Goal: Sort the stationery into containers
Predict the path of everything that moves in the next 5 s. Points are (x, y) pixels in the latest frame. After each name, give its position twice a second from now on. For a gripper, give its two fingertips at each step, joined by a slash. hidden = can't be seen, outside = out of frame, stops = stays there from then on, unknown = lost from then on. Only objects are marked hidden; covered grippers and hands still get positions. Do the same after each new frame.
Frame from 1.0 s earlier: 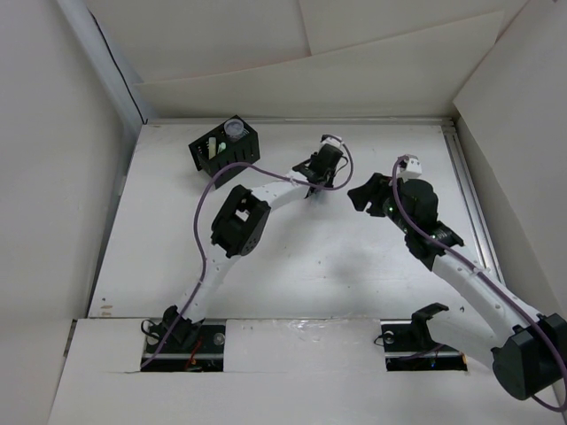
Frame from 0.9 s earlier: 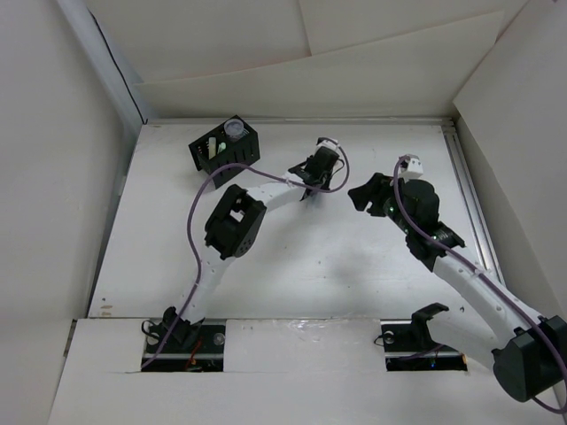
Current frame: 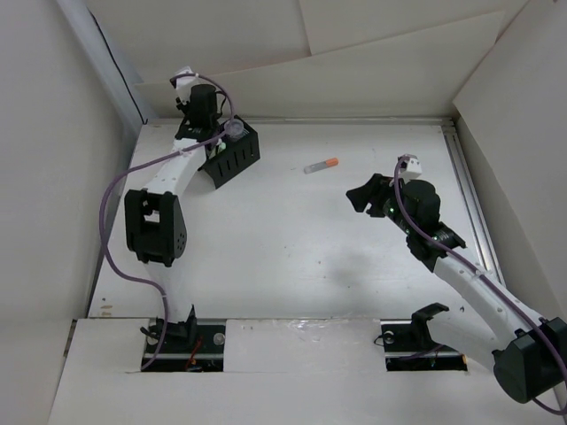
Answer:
robot's left gripper: (197, 112)/(204, 109) (196, 116)/(202, 113) (189, 121)/(196, 119) (188, 126)/(194, 124) (188, 130)/(200, 126) (209, 89)/(217, 87) (299, 133)/(312, 135) (310, 148)/(330, 157) (314, 160)/(326, 167) (312, 170)/(318, 172) (300, 181)/(317, 186)

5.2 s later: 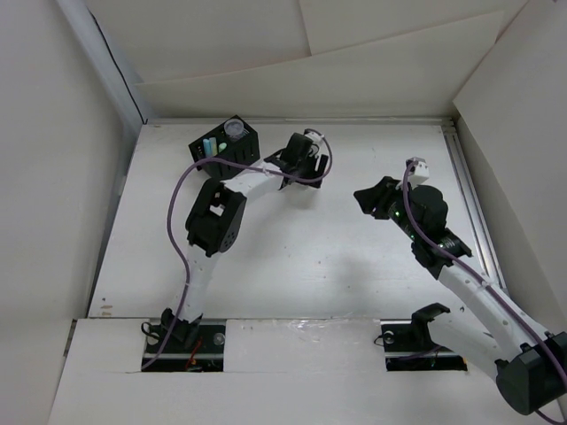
robot's left gripper: (303, 176)/(321, 182) (311, 172)/(323, 178) (311, 175)/(317, 178) (254, 101)/(261, 100) (200, 109)/(207, 106) (196, 118)/(202, 115) (194, 127)/(200, 125) (193, 137)/(202, 134) (188, 131)/(209, 121) (178, 123)/(208, 104) (182, 166)/(210, 147)
robot's right gripper: (355, 192)/(365, 193) (356, 191)/(365, 192) (356, 191)/(365, 192) (356, 191)/(365, 192) (356, 191)/(365, 192) (355, 192)/(364, 193) (355, 192)/(364, 193) (355, 192)/(364, 193) (354, 193)/(363, 193) (345, 194)/(367, 195) (343, 195)/(366, 196)

